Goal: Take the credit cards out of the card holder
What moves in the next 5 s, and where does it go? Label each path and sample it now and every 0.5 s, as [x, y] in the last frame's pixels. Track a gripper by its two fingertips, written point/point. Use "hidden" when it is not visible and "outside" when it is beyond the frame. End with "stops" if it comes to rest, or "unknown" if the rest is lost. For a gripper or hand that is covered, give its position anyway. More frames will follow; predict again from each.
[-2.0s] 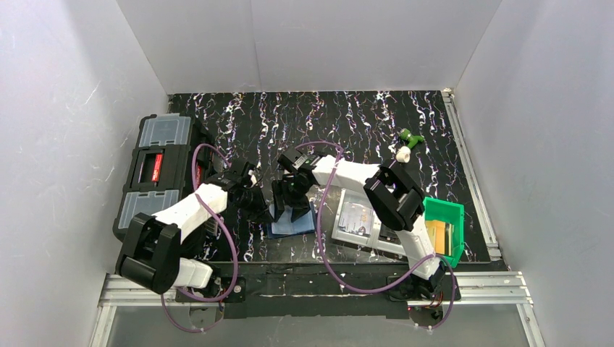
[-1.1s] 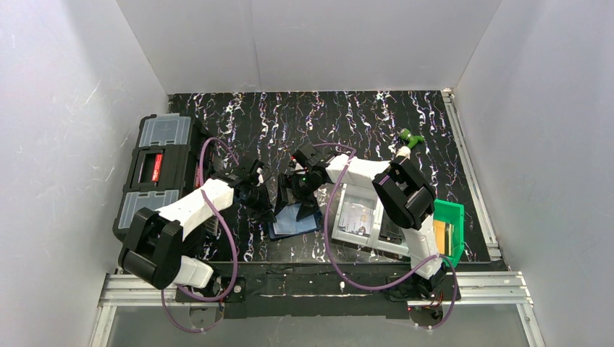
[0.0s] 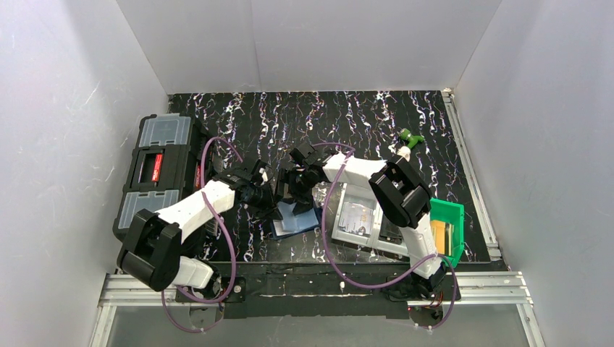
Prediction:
left gripper: [278, 221]/[282, 219] [276, 219]/[280, 216] [273, 216]/[279, 213] [273, 216]/[278, 213] [274, 216]/[278, 213] [271, 213]/[276, 210] [263, 207]/[269, 204] [264, 212]/[271, 208] [266, 217]/[274, 212] [268, 221]/[276, 217] [270, 222]/[277, 218]
right gripper: [276, 204]/[295, 214] [278, 204]/[296, 214] [279, 203]/[298, 214] [279, 203]/[296, 213] [280, 205]/[294, 212] [281, 210]/[295, 213] [282, 211]/[300, 212] [283, 216]/[297, 215] [284, 220]/[293, 219] stops

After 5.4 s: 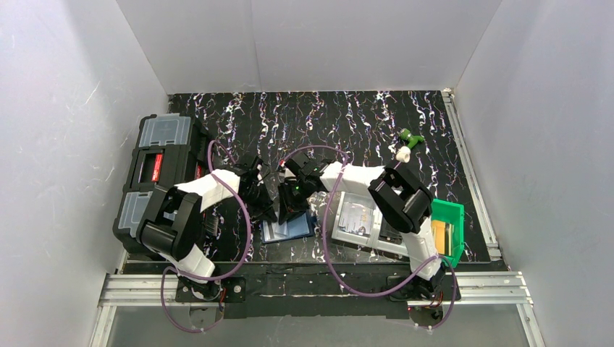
left gripper: [272, 222]/[277, 220] [275, 219]/[280, 216] [284, 213]/[289, 210] [289, 218]/[294, 215] [286, 212]/[292, 209] [278, 209]/[283, 205] [268, 218]/[273, 215] [265, 226]/[269, 224] stops
right gripper: [279, 224]/[287, 221] [282, 215]/[294, 216] [291, 203]/[304, 202] [297, 211]/[313, 211] [297, 211]/[312, 211] [291, 212]/[306, 211] [282, 218]/[294, 218] [279, 225]/[288, 225] stops

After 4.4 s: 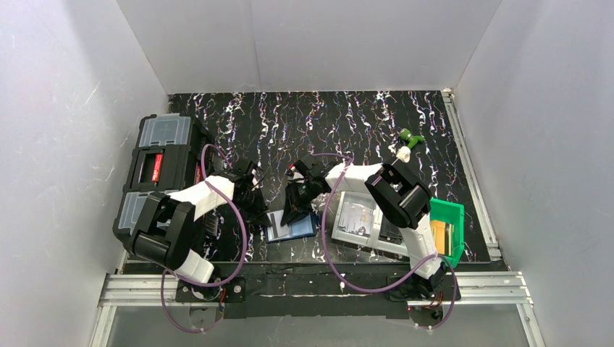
right gripper: [281, 226]/[289, 225] [282, 227]/[289, 226] [283, 227]/[289, 226] [285, 226]/[290, 225] [290, 223]/[294, 223] [289, 223]/[294, 223] [291, 224]/[295, 223] [293, 224]/[297, 223] [295, 224]/[299, 223] [291, 225]/[295, 224] [289, 225]/[293, 224]

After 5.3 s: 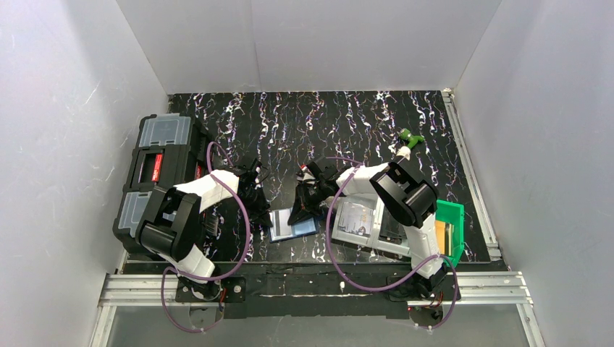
white card with black stripe: [282, 222] [287, 221] [293, 220] [298, 218] [304, 215] [299, 202] [295, 188] [294, 178] [297, 174] [307, 174] [334, 186]
left gripper: [269, 228]/[272, 226] [269, 228]/[272, 226] [269, 228]/[272, 226] [267, 228]/[271, 226] [263, 225]/[267, 223] [268, 204]/[280, 196] [276, 187]/[287, 180] [285, 176]/[290, 172] [288, 172]/[294, 168] [282, 180]/[297, 166] [273, 184]/[295, 169]
right gripper: [288, 225]/[292, 224] [293, 224]/[296, 223] [299, 222]/[303, 221] [304, 219]/[307, 218] [306, 215]/[310, 215] [303, 202]/[306, 203] [299, 188]/[302, 191] [296, 179]/[300, 184] [295, 177]/[301, 184] [302, 181]/[306, 184] [325, 194]/[329, 197]

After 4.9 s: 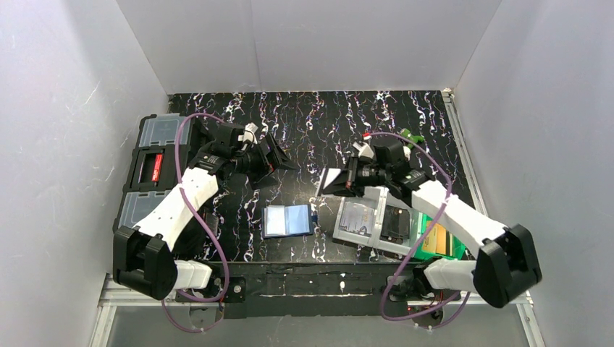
white card with black stripe: [329, 182] [352, 201] [360, 209] [358, 213] [356, 216] stops
left gripper: [273, 183]/[296, 168] [273, 189]/[295, 175] [272, 193]/[294, 178] [268, 196]/[291, 182] [264, 201]/[287, 189] [256, 216]/[274, 209] [259, 221]/[272, 217] [267, 220]/[278, 217] [267, 218]/[280, 215] [262, 224]/[280, 215] [266, 228]/[281, 219]
right gripper: [321, 191]/[325, 194] [342, 209]/[346, 212] [348, 217]/[352, 220] [348, 213]/[358, 218] [348, 208]/[364, 215] [319, 209]/[338, 212] [292, 213]/[307, 213] [293, 217]/[308, 217] [295, 221]/[308, 220] stops

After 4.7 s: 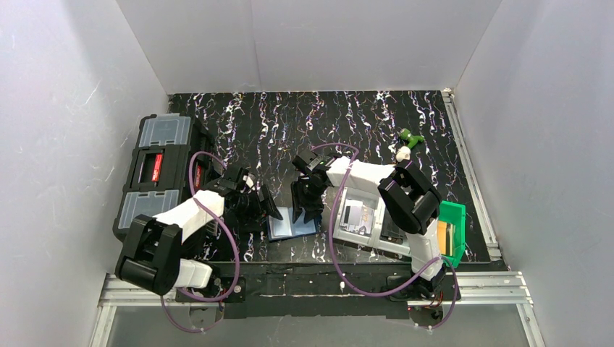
blue card holder: [292, 222] [292, 222] [282, 222] [273, 222] [277, 222] [287, 221] [293, 220] stops
left gripper: [263, 230]/[283, 219] [268, 226]/[279, 220] [261, 220]/[267, 218] [250, 217]/[261, 216] [256, 217]/[272, 214] [267, 213]/[284, 209] [273, 213]/[285, 210] [273, 212]/[278, 210] [272, 213]/[276, 211] [272, 213]/[276, 211] [279, 210]/[289, 207]
right gripper: [293, 222]/[305, 223] [292, 223]/[304, 223] [290, 218]/[304, 218] [290, 214]/[305, 214] [290, 215]/[305, 215] [296, 216]/[311, 215] [301, 217]/[314, 214] [310, 213]/[319, 213] [311, 210]/[316, 211] stops

